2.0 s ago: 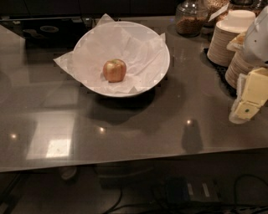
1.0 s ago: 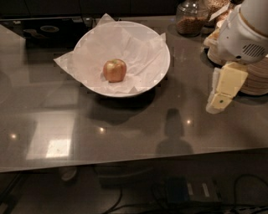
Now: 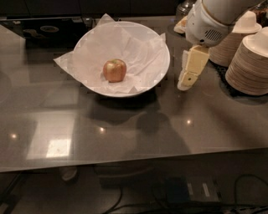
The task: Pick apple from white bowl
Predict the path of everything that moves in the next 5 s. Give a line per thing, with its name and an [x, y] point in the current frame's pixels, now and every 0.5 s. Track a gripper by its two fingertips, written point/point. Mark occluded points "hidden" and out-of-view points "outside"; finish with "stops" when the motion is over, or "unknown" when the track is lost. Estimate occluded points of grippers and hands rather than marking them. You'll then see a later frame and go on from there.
robot gripper: [182, 87]/[175, 29] [175, 85]/[169, 24] [162, 78]/[157, 17] [145, 71]/[141, 10] [129, 63]/[126, 3] [124, 65]/[121, 7] [120, 67]/[116, 12] [121, 70]/[117, 16] [122, 74]/[119, 21] [121, 71]/[119, 28] [120, 69]/[119, 36]

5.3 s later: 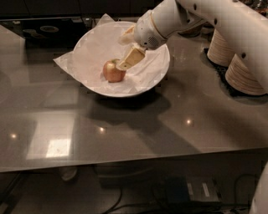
red-yellow apple: [115, 71] [115, 71] [115, 71] [115, 71] [115, 71] [115, 71] [115, 71] [114, 71] [114, 71] [113, 71] [111, 66]
robot gripper: [120, 67]/[119, 41] [119, 70]/[119, 44] [118, 73]/[118, 47] [117, 76]/[117, 49] [114, 78]/[114, 52] [111, 81]/[111, 56] [111, 82]/[111, 56] [109, 81]/[109, 60] [108, 80]/[108, 61] [108, 81]/[108, 62] [106, 76]/[106, 56]

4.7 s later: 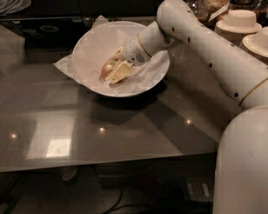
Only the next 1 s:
red-yellow apple: [113, 71] [110, 63] [107, 53]
robot gripper: [108, 81]/[108, 62] [105, 73]/[105, 52] [103, 63]/[102, 40]

